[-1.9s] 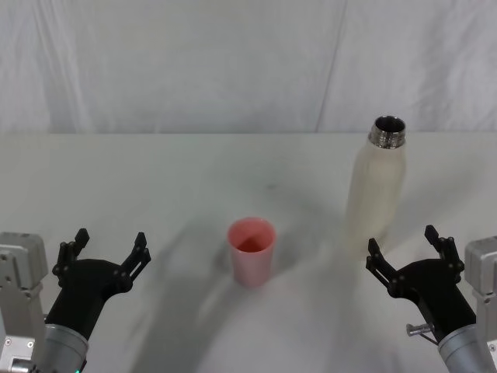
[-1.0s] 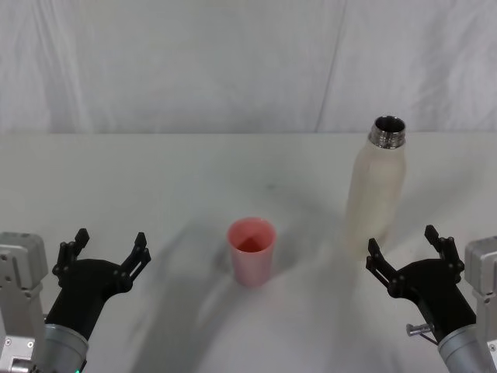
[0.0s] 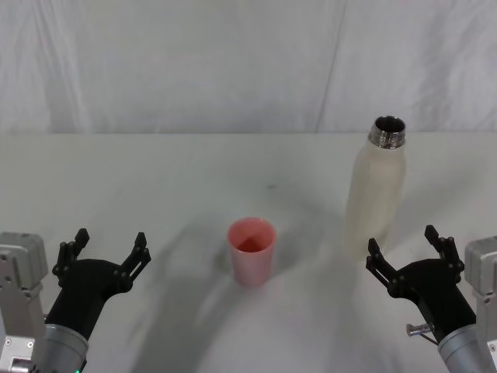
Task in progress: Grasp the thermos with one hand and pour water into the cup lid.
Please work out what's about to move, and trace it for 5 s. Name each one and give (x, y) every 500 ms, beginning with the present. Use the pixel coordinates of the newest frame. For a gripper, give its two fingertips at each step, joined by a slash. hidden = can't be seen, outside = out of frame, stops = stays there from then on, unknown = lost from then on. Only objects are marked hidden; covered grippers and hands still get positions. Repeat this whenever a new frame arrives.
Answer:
robot's right gripper: (372, 237)/(426, 227) (372, 237)/(426, 227) (372, 237)/(426, 227) (372, 237)/(426, 227) (372, 237)/(426, 227) (372, 237)/(426, 227) (366, 235)/(419, 224) (362, 227)/(412, 214) (358, 212)/(406, 199) (355, 210)/(402, 198) (355, 212)/(401, 201)

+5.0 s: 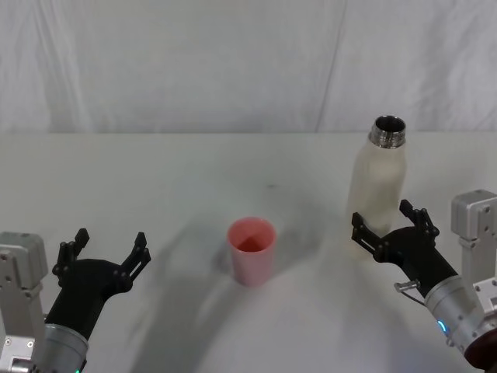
cream thermos bottle: (376, 190) (376, 190) (379, 187) (378, 187) (377, 187) (378, 185) (379, 184) (380, 180) (381, 165) (374, 165) (356, 181)
robot's right gripper: (355, 212)/(401, 201) (348, 207)/(393, 196) (348, 201)/(392, 191) (345, 200)/(389, 190) (347, 199)/(388, 190) (347, 199)/(389, 190) (347, 199)/(389, 190) (351, 192)/(393, 181) (354, 182)/(398, 162) (353, 188)/(398, 157) (345, 203)/(384, 167)

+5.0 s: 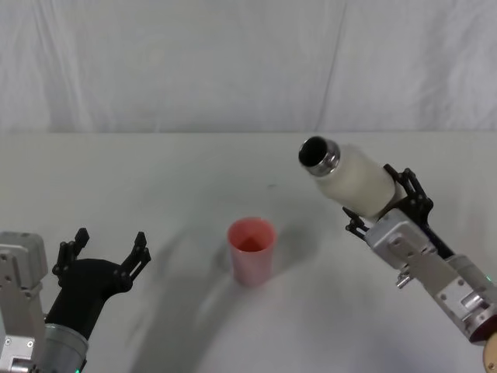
cream thermos bottle: (356, 181) (346, 181) (340, 181) (342, 186) (341, 195) (339, 198) (337, 195) (335, 193) (333, 191) (328, 190) (323, 189)
robot's right gripper: (345, 203)/(384, 167) (339, 202)/(372, 163) (338, 196)/(365, 156) (340, 200)/(365, 160) (341, 208)/(362, 169) (339, 209)/(358, 169) (338, 205)/(355, 166) (337, 202)/(352, 163) (337, 199)/(350, 160) (332, 198)/(344, 160) (326, 198)/(338, 160)

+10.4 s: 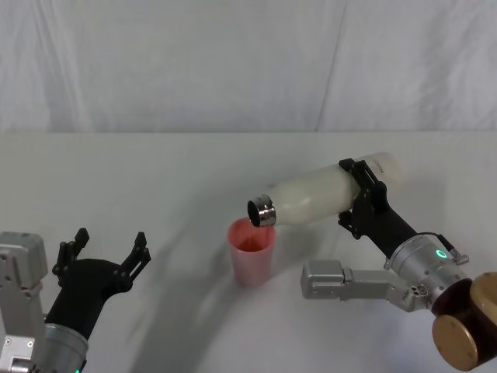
cream thermos bottle: (326, 190) (326, 195) (330, 188) (345, 177) (363, 166) (379, 161) (393, 165) (398, 173) (399, 169) (397, 172) (396, 173)
robot's right gripper: (331, 199)/(341, 161) (330, 204)/(341, 165) (330, 201)/(349, 161) (333, 190)/(366, 152) (342, 181)/(383, 150) (355, 176)/(399, 154) (361, 184)/(404, 169) (367, 189)/(410, 178) (369, 183)/(411, 173) (368, 186)/(410, 175) (367, 186)/(409, 177)

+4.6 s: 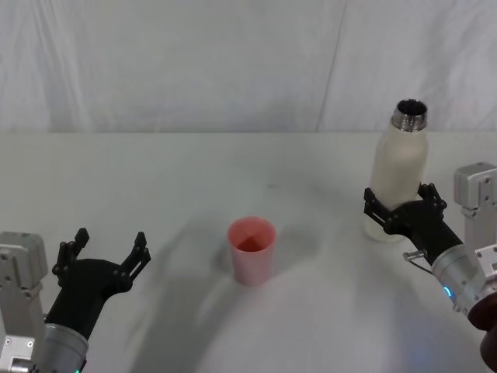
robot's right gripper: (367, 186)/(409, 176) (367, 187)/(409, 177) (365, 189)/(407, 179) (366, 189)/(407, 179) (365, 189)/(409, 179) (365, 189)/(409, 179) (364, 191)/(408, 179) (364, 195)/(408, 183) (370, 202)/(414, 190) (380, 206)/(425, 195) (393, 204)/(440, 194)

